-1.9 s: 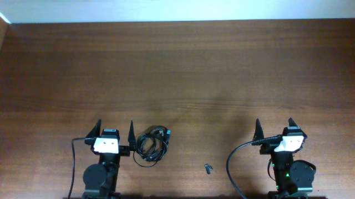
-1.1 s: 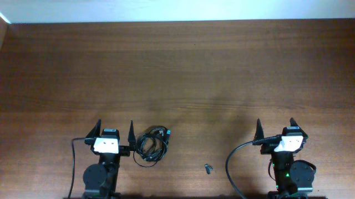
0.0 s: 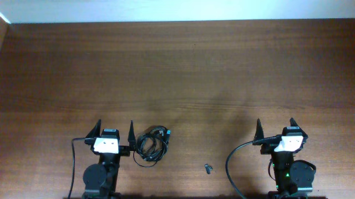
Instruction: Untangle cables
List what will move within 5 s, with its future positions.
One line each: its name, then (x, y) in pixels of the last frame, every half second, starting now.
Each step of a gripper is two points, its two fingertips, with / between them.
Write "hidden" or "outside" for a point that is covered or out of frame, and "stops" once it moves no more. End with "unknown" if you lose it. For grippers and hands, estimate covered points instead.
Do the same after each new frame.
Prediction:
black tangled cable bundle: (153, 145) (153, 145) (153, 145) (153, 145) (153, 145) (153, 145) (153, 145) (151, 144) (153, 139) (169, 120) (188, 99)
robot's left gripper: (100, 121)/(130, 122) (100, 121)/(130, 122) (101, 121)/(131, 123) (120, 112)/(145, 123) (126, 124)/(147, 135) (129, 124)/(150, 136) (133, 136)/(149, 146) (131, 138)/(145, 145) (139, 141)/(140, 142) (173, 84)/(174, 85) (178, 88)/(178, 89)

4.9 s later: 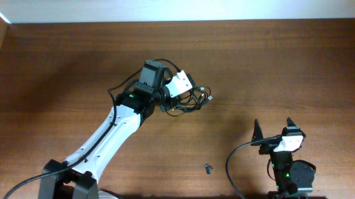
black tangled cable bundle: (188, 99) (187, 94) (189, 84) (199, 65) (205, 69) (209, 73) (207, 69) (201, 64) (206, 69) (202, 65) (198, 63)
robot's left gripper: (178, 88)/(178, 89) (178, 88)/(179, 88) (173, 76)/(174, 76) (183, 65)/(183, 65) (191, 74)/(191, 74) (198, 76)/(198, 76) (192, 72)/(193, 72) (189, 69)/(189, 69) (193, 72)/(193, 72) (192, 72)/(192, 72) (181, 69)/(181, 69)
robot's right gripper: (256, 120)/(286, 118) (246, 112)/(275, 104) (217, 105)/(227, 97) (218, 82)/(224, 79) (219, 78)/(224, 77) (222, 76)/(223, 76) (221, 79)/(221, 79) (219, 79)/(224, 78) (224, 77)/(227, 77) (222, 79)/(222, 79) (216, 85)/(216, 85)

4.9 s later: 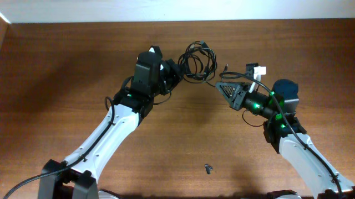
black tangled cable bundle: (198, 62) (199, 67) (201, 71) (199, 74) (194, 75) (196, 75) (201, 76) (202, 77) (194, 82) stops
robot's left gripper: (183, 67)/(184, 67) (185, 72)/(185, 72) (193, 71)/(193, 71) (182, 71)/(182, 71) (176, 74)/(177, 74) (162, 84)/(162, 84) (187, 72)/(188, 72) (190, 70)/(190, 70) (176, 76)/(176, 76) (184, 74)/(184, 74) (186, 73)/(186, 73)
robot's right gripper: (216, 84)/(216, 84) (218, 84)/(224, 84) (221, 84)/(221, 84) (217, 84)/(217, 84) (211, 87)/(211, 87) (210, 89)/(211, 88) (214, 87)/(220, 85) (220, 87)/(220, 87) (210, 92)/(210, 92) (210, 90)/(210, 90) (208, 99)/(208, 99)

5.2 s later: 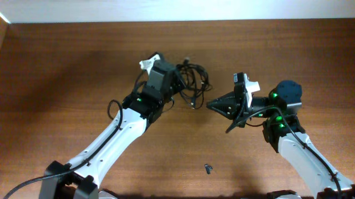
black tangled cable bundle: (193, 82) (200, 81) (205, 83) (202, 83) (200, 82) (204, 82) (207, 82) (206, 83) (203, 85) (200, 86) (203, 75)
robot's left gripper: (178, 75)/(178, 75) (190, 71)/(190, 71) (197, 71)/(197, 71) (196, 71)/(196, 71) (188, 73)/(188, 73) (197, 72)/(197, 72) (198, 72)/(198, 72) (200, 72)/(200, 72) (201, 73)/(201, 73) (185, 78)/(185, 78) (192, 67)/(192, 67)
robot's right gripper: (207, 105)/(207, 105) (214, 93)/(220, 87) (220, 90)/(221, 89) (218, 91)/(223, 88) (218, 91)/(223, 88) (218, 90)/(223, 88) (219, 90)/(223, 88) (219, 90)/(223, 88) (220, 89)/(221, 89) (217, 92)/(217, 92) (217, 91)/(230, 87)

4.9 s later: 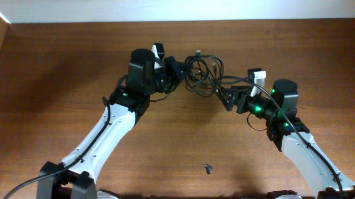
black tangled cable bundle: (204, 75) (200, 75) (202, 85) (210, 90) (220, 94) (234, 97) (235, 101) (232, 100) (230, 96) (229, 93) (231, 97)
robot's left gripper: (190, 66)/(190, 66) (191, 66)/(191, 66) (198, 74)/(198, 74) (216, 84)/(216, 84) (208, 70)/(222, 92) (189, 73)/(204, 91) (214, 88)/(218, 118) (214, 99)/(214, 99) (216, 89)/(216, 89) (193, 72)/(193, 72) (171, 77)/(179, 75)
robot's right gripper: (217, 91)/(230, 87) (214, 90)/(227, 84) (214, 91)/(226, 84) (213, 92)/(223, 83) (218, 88)/(218, 88) (245, 90)/(245, 90) (242, 95)/(242, 95) (234, 98)/(234, 98) (234, 97)/(234, 97) stops

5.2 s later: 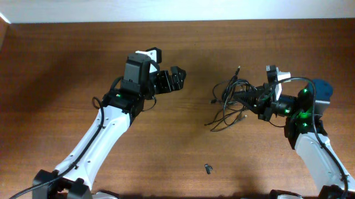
black tangled cable bundle: (234, 101) (234, 101) (234, 101) (233, 101) (232, 102) (227, 101) (217, 92) (213, 92) (212, 92) (209, 93) (206, 92)
robot's left gripper: (161, 77)/(184, 73) (187, 73)/(203, 88) (200, 77)/(212, 99) (219, 80)/(228, 108) (229, 89)/(234, 105) (226, 89)/(226, 89) (203, 76)/(203, 76) (203, 74)/(203, 74) (205, 74)/(205, 74) (191, 75)/(191, 75) (192, 74)/(192, 74)
robot's right gripper: (235, 95)/(235, 95) (235, 95)/(235, 95) (235, 95)/(235, 95) (235, 96)/(235, 96) (234, 97)/(234, 97) (235, 106)/(234, 89) (234, 96)/(237, 87) (223, 103)/(227, 85) (209, 87)/(213, 83) (214, 82)/(214, 82) (227, 85)/(244, 79)

